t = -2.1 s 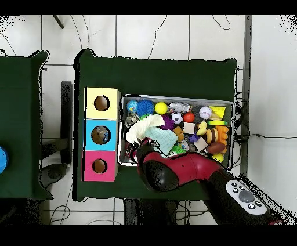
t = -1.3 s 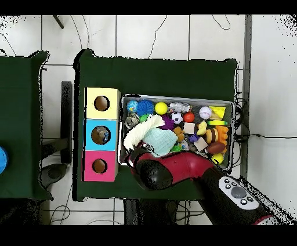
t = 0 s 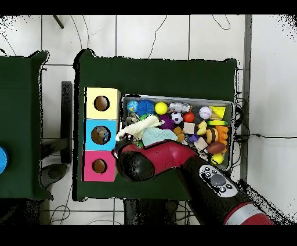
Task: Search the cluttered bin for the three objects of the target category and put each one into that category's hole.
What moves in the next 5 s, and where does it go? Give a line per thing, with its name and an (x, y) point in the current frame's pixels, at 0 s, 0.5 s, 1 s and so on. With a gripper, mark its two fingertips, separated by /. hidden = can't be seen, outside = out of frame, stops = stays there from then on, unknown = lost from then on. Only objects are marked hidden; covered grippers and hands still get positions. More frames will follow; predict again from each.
cream cloth: (137, 129) (138, 125) (138, 122) (138, 121) (136, 120) (136, 120) (135, 120) (136, 119) (137, 116) (138, 113) (138, 112)
gripper: (120, 138)/(120, 138) (121, 132)/(121, 132) (123, 126)/(123, 126) (124, 124)/(124, 124) (116, 122)/(116, 122) (116, 122)/(116, 122) (114, 123)/(114, 123) (117, 122)/(117, 122) (126, 119)/(126, 119) (133, 115)/(133, 115) (132, 109)/(132, 109)

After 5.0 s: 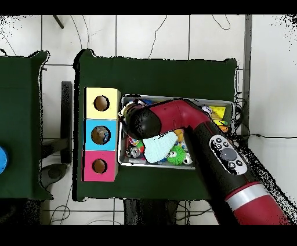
gripper: (132, 109)/(132, 109) (131, 106)/(131, 106) (133, 102)/(133, 102) (134, 100)/(134, 100) (134, 100)/(134, 100) (133, 102)/(133, 102) (133, 103)/(133, 103) (132, 103)/(132, 103) (131, 106)/(135, 99) stops

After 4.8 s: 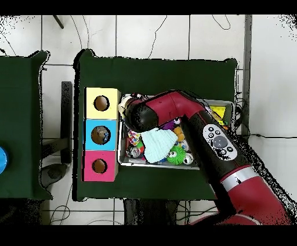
gripper: (131, 106)/(136, 98) (130, 104)/(135, 96) (135, 102)/(140, 93) (138, 104)/(143, 95) (147, 109)/(152, 100) (162, 114)/(166, 105) (167, 118)/(171, 109) (173, 128)/(178, 119) (177, 132)/(181, 122) (177, 134)/(181, 125) (179, 137)/(182, 127)

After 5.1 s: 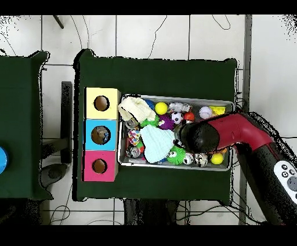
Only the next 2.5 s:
gripper: (179, 137)/(182, 128) (185, 138)/(187, 129) (189, 138)/(190, 129) (195, 144)/(196, 135) (195, 153)/(195, 144) (189, 154)/(189, 146)

